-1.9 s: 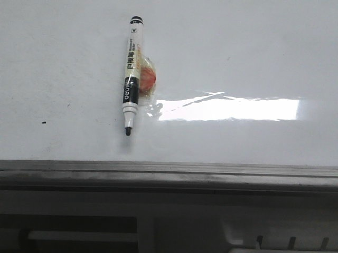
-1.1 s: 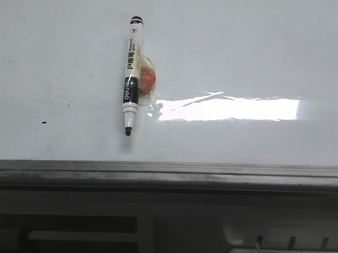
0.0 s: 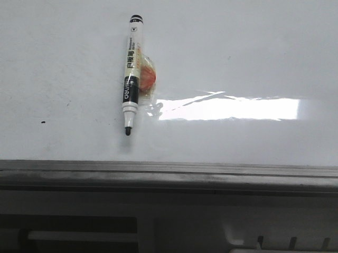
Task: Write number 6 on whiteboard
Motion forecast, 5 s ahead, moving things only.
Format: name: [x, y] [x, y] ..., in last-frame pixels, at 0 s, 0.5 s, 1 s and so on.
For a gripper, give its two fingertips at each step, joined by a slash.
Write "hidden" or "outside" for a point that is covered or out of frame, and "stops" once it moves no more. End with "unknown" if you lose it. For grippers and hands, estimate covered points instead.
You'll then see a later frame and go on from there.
whiteboard marker with taped red magnet: [134, 76] [134, 76] [134, 76] [138, 82] [146, 80] [146, 71] [146, 70] [150, 74] [231, 34] [277, 11] [266, 19]
left black gripper: outside [35, 71]/[1, 87] [100, 84]/[65, 95] [151, 107]/[121, 111] [121, 124]/[112, 104] [103, 124]/[102, 91] [103, 123]/[101, 89] [103, 124]/[106, 91] outside outside outside
right black gripper: outside outside outside outside outside [158, 78]/[166, 50] [140, 63]/[154, 48] [131, 59]/[148, 51] outside outside [269, 9]/[276, 2]

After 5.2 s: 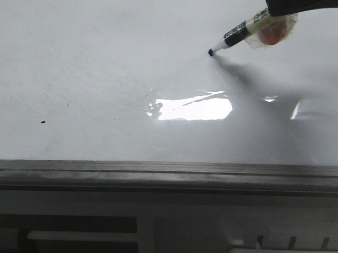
whiteboard marker with taped red magnet: [262, 22] [260, 52] [294, 65] [262, 59] [216, 66] [162, 77] [168, 93] [162, 85] [132, 39] [127, 38] [140, 66]
left black gripper: outside outside outside outside outside [77, 132]/[89, 86] [151, 166]/[140, 108] [158, 143]/[141, 99] [141, 85]/[118, 64] [143, 76]/[117, 69] [158, 98]/[132, 101]
right black gripper: [269, 9]/[276, 2] [265, 35]/[272, 26] [299, 48]/[306, 39] [266, 42]/[274, 34] [215, 47]/[226, 39] [157, 55]/[172, 47] [160, 75]/[174, 63] [158, 70]/[173, 61] outside outside outside

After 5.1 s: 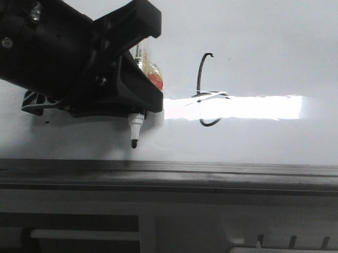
whiteboard marker with taped red magnet: [142, 71] [149, 55] [150, 48] [154, 58] [159, 72] stops
left black gripper: [161, 103]/[135, 107] [167, 87]/[140, 90] [167, 81]/[140, 83] [176, 77]/[144, 84] [178, 64]/[136, 77] [145, 27]/[91, 42] outside outside outside outside outside

